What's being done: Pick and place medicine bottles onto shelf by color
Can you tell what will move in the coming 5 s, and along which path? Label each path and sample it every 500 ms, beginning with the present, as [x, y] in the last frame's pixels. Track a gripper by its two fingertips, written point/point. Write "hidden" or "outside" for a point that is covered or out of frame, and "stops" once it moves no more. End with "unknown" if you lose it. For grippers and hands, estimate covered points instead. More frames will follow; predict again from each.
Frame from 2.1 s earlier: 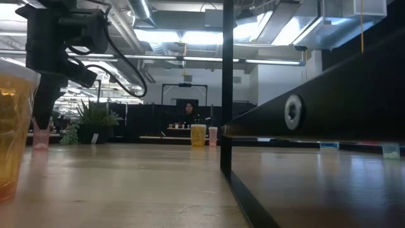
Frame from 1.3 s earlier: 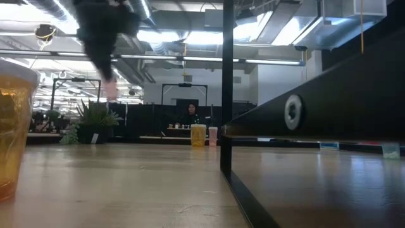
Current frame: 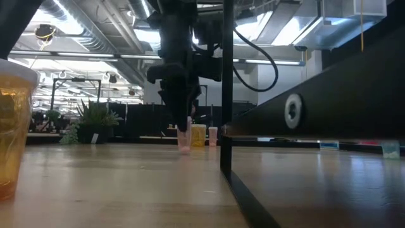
robot's left gripper: [185, 131]/[183, 131] [186, 131]/[182, 131] [183, 129]/[178, 130] [183, 126]/[178, 127] [180, 87]/[175, 85] [150, 8]/outside outside outside outside outside outside
robot's right gripper: outside outside outside outside outside outside outside outside/[193, 4] [162, 61]/[172, 67] [165, 88]/[175, 94] [172, 91]/[183, 97]

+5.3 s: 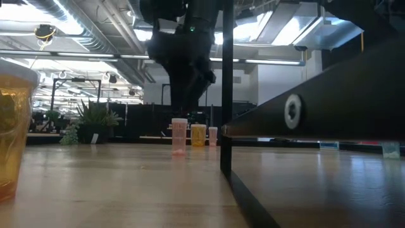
pink medicine bottle: [179, 137] [179, 137] [179, 137] [180, 137] [180, 137] [183, 133] [197, 86] [213, 29] hidden hidden hidden
robot's right gripper: [173, 102]/[184, 106] [174, 107]/[185, 111] [173, 114]/[183, 117] [173, 116]/[183, 118] [175, 128]/[181, 128] [178, 123]/[183, 124] [184, 73]/[188, 77] [209, 2]/[211, 12] outside outside outside

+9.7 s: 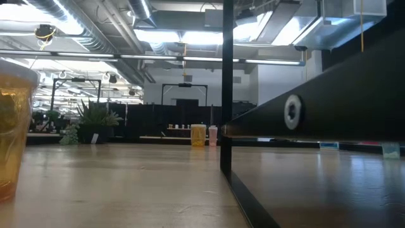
robot's left gripper: outside outside outside outside outside outside outside [116, 43]/[111, 37] [95, 55]/[85, 49] [110, 60]/[104, 56] [126, 63]/[122, 61]
robot's right gripper: outside outside outside outside outside outside outside [233, 8]/[239, 11] [288, 28]/[295, 29] [306, 41]/[318, 42] [315, 42]/[327, 44]

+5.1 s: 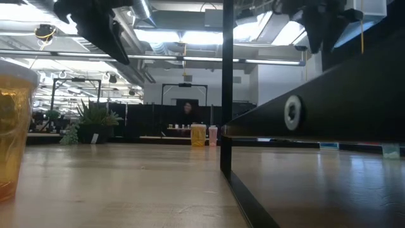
robot's right gripper: [319, 45]/[331, 47] [371, 64]/[382, 63] [373, 82]/[380, 81] [367, 84]/[375, 85] [364, 84]/[372, 86] [365, 85]/[370, 86] [366, 89]/[376, 88] [383, 99]/[394, 92] [403, 110]/outside outside [399, 123]/outside

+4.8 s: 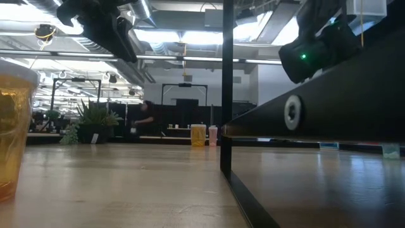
green medicine bottle: [390, 141] [390, 141] [390, 141] [389, 141] [378, 129] [352, 98] [327, 68] hidden hidden hidden hidden
robot's left gripper: [135, 61]/[130, 61] [135, 61]/[130, 61] [135, 62]/[130, 61] [135, 62]/[130, 61] [135, 61]/[130, 61] [135, 62]/[130, 61] [135, 62]/[130, 60] [132, 61]/[126, 59] [126, 48]/[116, 43] [120, 40]/[107, 33] [118, 39]/[105, 32]
robot's right gripper: [403, 123]/outside [399, 123]/outside outside outside [400, 136]/[404, 132] [359, 118]/[363, 118] [334, 54]/[339, 59] outside outside outside outside

